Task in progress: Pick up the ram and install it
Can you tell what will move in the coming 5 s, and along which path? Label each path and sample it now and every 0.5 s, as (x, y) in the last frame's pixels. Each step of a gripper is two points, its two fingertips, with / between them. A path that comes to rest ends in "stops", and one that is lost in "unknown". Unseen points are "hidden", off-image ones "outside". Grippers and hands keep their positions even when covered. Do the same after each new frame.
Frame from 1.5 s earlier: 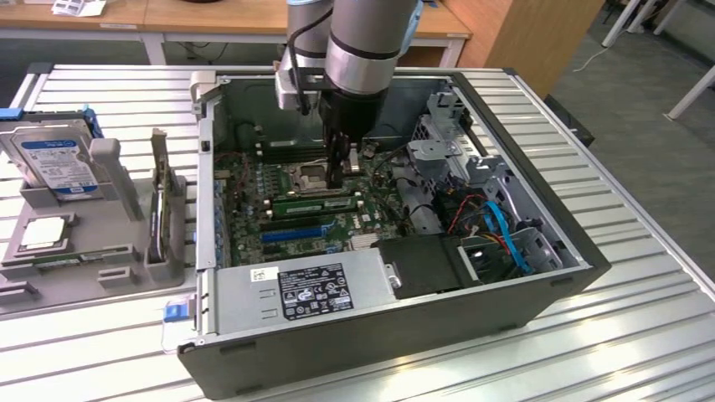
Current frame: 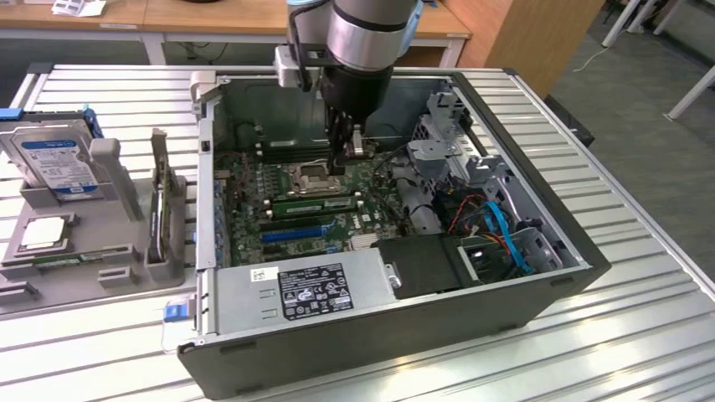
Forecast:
gripper: (334, 170)/(335, 175) (335, 165)/(336, 169) (336, 158)/(337, 163) (336, 155)/(337, 160) (336, 155)/(337, 160) (336, 155)/(337, 160) (336, 156)/(337, 159) (337, 157)/(337, 157) (337, 157)/(337, 157) (337, 157)/(337, 157) (342, 157)/(342, 157)

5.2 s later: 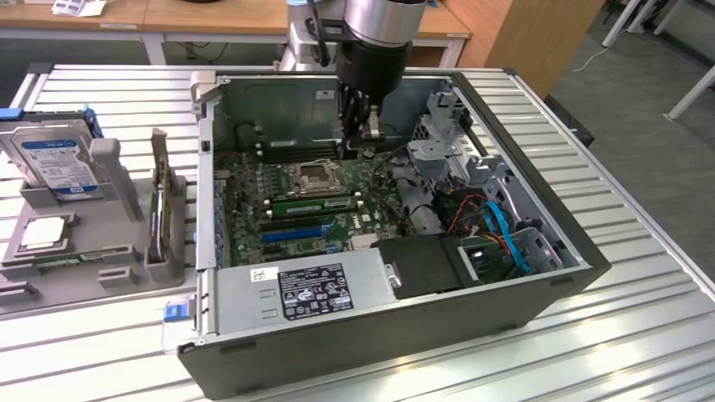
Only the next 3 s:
gripper: (346, 157)/(346, 157) (352, 157)/(352, 157) (358, 157)/(358, 157) stops

